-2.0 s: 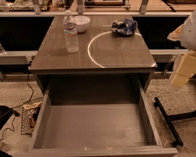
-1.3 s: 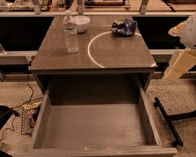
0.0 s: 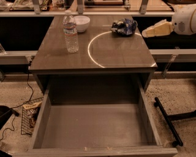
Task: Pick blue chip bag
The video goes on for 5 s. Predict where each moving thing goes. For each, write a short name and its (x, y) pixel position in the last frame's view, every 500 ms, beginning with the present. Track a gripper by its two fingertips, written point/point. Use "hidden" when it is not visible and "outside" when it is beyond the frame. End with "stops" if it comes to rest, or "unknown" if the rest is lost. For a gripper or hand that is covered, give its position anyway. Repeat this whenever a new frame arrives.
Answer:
blue chip bag: (125, 27) (125, 27) (125, 27) (124, 27) (124, 27) (124, 27) (122, 27) (123, 26) (120, 26) stops
robot gripper with yellow fingers: (143, 34)/(145, 31) (138, 33)/(141, 29) (128, 29)/(131, 26) (122, 25)/(125, 23) (117, 24)/(121, 22) (114, 25)/(118, 23) (112, 25)/(116, 23) (114, 23)/(116, 21) (116, 22)/(116, 21) (115, 23)/(116, 22) (115, 23)/(115, 22)

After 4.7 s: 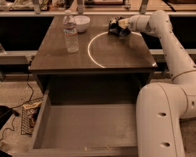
blue chip bag: (120, 27) (119, 27) (119, 26) (120, 26) (123, 25) stops
robot gripper with yellow fingers: (115, 23)/(116, 22) (114, 24)/(115, 22) (112, 25)/(115, 22) (109, 27)/(116, 22) (106, 29)/(117, 20) (109, 23)/(119, 16) (111, 22)/(120, 16) (112, 23)/(120, 17) (109, 22)/(118, 16) (109, 23)/(117, 17) (109, 24)/(117, 17)

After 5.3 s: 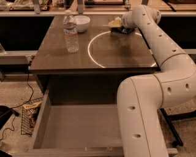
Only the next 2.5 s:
blue chip bag: (124, 26) (119, 24) (115, 24) (115, 23) (114, 22) (117, 13)
robot gripper with yellow fingers: (109, 25)/(116, 18) (112, 24)/(115, 21) (114, 23)/(115, 22) (113, 22)/(114, 22) (113, 21)/(114, 20) (117, 11)/(117, 10)

